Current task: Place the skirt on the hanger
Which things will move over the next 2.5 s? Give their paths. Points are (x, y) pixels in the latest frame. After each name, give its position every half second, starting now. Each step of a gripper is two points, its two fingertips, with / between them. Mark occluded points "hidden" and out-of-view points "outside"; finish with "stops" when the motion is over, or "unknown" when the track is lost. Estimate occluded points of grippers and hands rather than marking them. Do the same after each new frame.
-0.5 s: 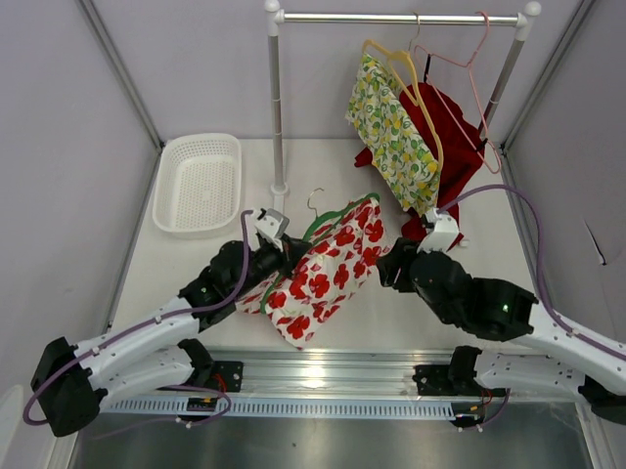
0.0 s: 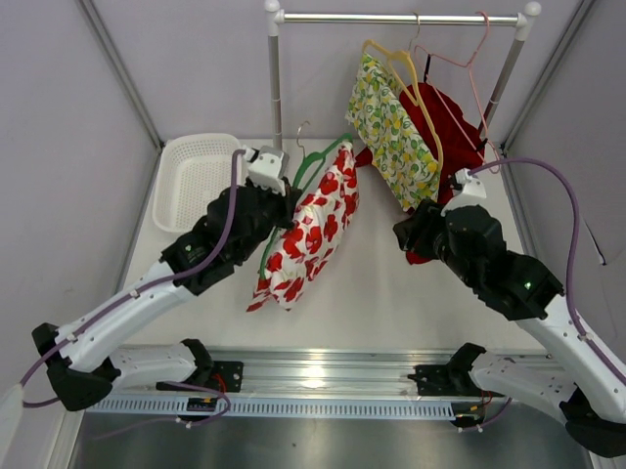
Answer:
white skirt with red flowers: (310, 227) (317, 185) (318, 153) (311, 131) stops
green hanger: (302, 193) (307, 145) (307, 111) (304, 91) stops
robot's left gripper: (299, 190)/(299, 190) (310, 138)/(310, 138) (302, 99)/(302, 99) (302, 81)/(302, 81) (294, 88)/(314, 89) (248, 135)/(277, 138)
robot's right gripper: (397, 226)/(415, 228) (400, 216)/(417, 218) (400, 212)/(416, 214) (401, 213)/(417, 215) (399, 217)/(415, 219) (395, 225)/(417, 227)

